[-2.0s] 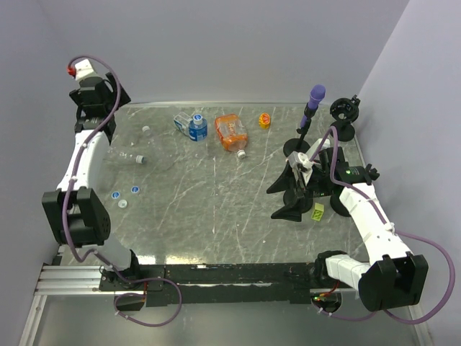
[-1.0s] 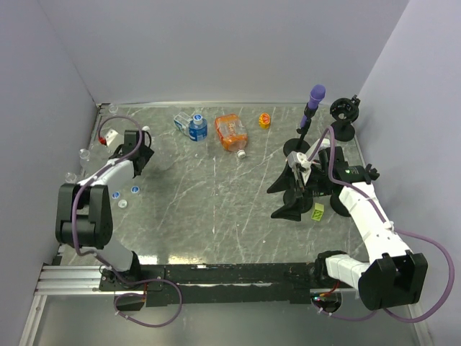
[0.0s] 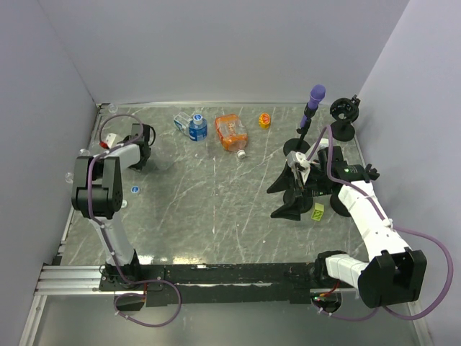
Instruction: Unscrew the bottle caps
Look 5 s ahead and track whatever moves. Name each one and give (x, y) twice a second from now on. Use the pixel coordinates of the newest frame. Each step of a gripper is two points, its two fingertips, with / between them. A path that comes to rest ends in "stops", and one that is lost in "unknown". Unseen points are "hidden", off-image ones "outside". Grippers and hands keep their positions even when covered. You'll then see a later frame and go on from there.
clear plastic bottle: (117, 154) (117, 154) (110, 147) (103, 130) (163, 127) (241, 164) (265, 200) (274, 210) (275, 211) (277, 214) (276, 215)
robot's left gripper: (136, 167)/(141, 155) (135, 168)/(138, 161) (128, 166)/(131, 160) (120, 147)/(124, 139) (143, 139)/(151, 135) (219, 191)/(223, 195) (239, 214)/(242, 218) (244, 220)/(248, 223) (237, 207)/(246, 216) (215, 196)/(223, 220) (236, 199)/(239, 223)
robot's right gripper: (270, 215)/(267, 191) (270, 215)/(267, 191) (270, 215)/(267, 191) (270, 215)/(267, 191) (272, 216)/(269, 191) (285, 206)/(283, 172) (275, 220)/(266, 189) (272, 225)/(264, 201) (269, 226)/(264, 208) (270, 230)/(267, 213) (268, 232)/(264, 215)

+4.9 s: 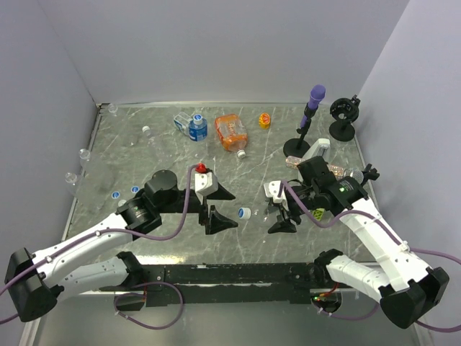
white and blue bottle cap: (244, 213) (243, 211) (245, 209) stops
robot's left gripper: (235, 198)/(238, 223) (242, 206)/(243, 223) (244, 208)/(245, 212) (245, 204)/(249, 203) (221, 204)/(228, 229) (241, 199)/(243, 220) (246, 204)/(246, 210) (247, 204)/(249, 206) (246, 205)/(250, 204) (239, 206)/(254, 209) (223, 202)/(230, 229)

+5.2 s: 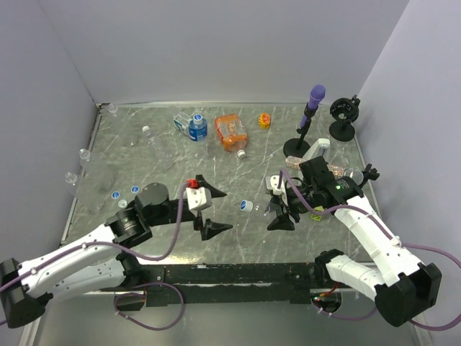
robot's left gripper: (227, 196)/(233, 225) (244, 195)/(246, 218) (247, 202)/(247, 210) (246, 205)/(251, 206) (236, 203)/(253, 205) (222, 194)/(228, 224) (246, 195)/(247, 212) (247, 199)/(247, 214) (248, 203)/(248, 210) (245, 208)/(249, 208) (224, 199)/(236, 214)

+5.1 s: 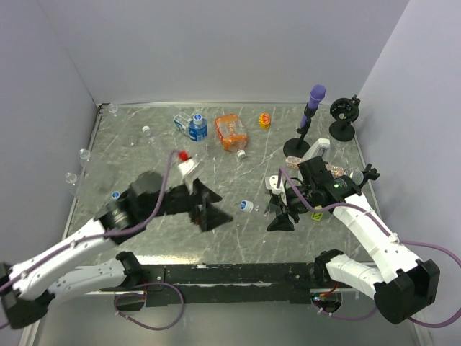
robot's left gripper: (222, 199)/(233, 217) (243, 192)/(244, 218) (249, 203)/(248, 211) (248, 203)/(250, 205) (241, 204)/(255, 205) (220, 201)/(226, 228) (243, 192)/(244, 213) (246, 204)/(246, 207) (244, 203)/(247, 204) (237, 205)/(251, 205) (222, 203)/(226, 232)

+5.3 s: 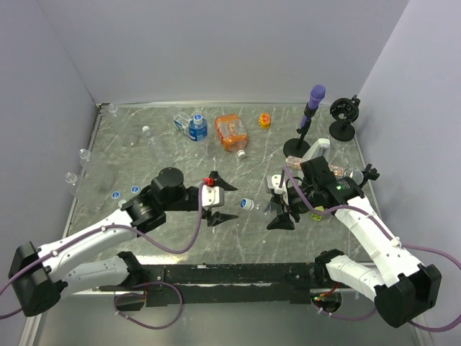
robot's left gripper: (237, 191)/(238, 216) (247, 198)/(245, 214) (248, 202)/(247, 214) (248, 204)/(248, 211) (245, 211)/(249, 211) (234, 212)/(247, 217) (232, 191)/(236, 222) (249, 199)/(248, 216) (248, 201)/(247, 217) (248, 206)/(248, 208) (244, 205)/(247, 206)

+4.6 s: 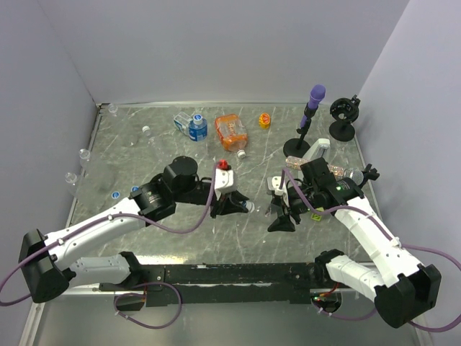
clear plastic bottle: (277, 213) (277, 213) (277, 213) (277, 213) (277, 213) (277, 213) (277, 213) (277, 213) (275, 213) (267, 213) (219, 193)
white and blue bottle cap: (247, 206) (242, 207) hidden (153, 196) (153, 194) hidden hidden hidden hidden hidden (153, 194)
robot's left gripper: (248, 206)/(248, 208) (244, 205)/(246, 205) (214, 198)/(218, 197) (149, 198)/(154, 196) (141, 195)/(160, 187) (203, 184)/(213, 201) (245, 200)/(247, 226) (252, 200)/(254, 215) (252, 206)/(253, 213) (245, 206)/(247, 213) (188, 183)/(194, 185)
robot's right gripper: (267, 229)/(265, 214) (267, 231)/(265, 215) (267, 229)/(265, 213) (268, 229)/(266, 213) (268, 229)/(266, 213) (267, 230)/(265, 214) (267, 230)/(264, 214) (267, 230)/(264, 214) (267, 230)/(265, 215) (268, 234)/(265, 208) (274, 222)/(274, 194)

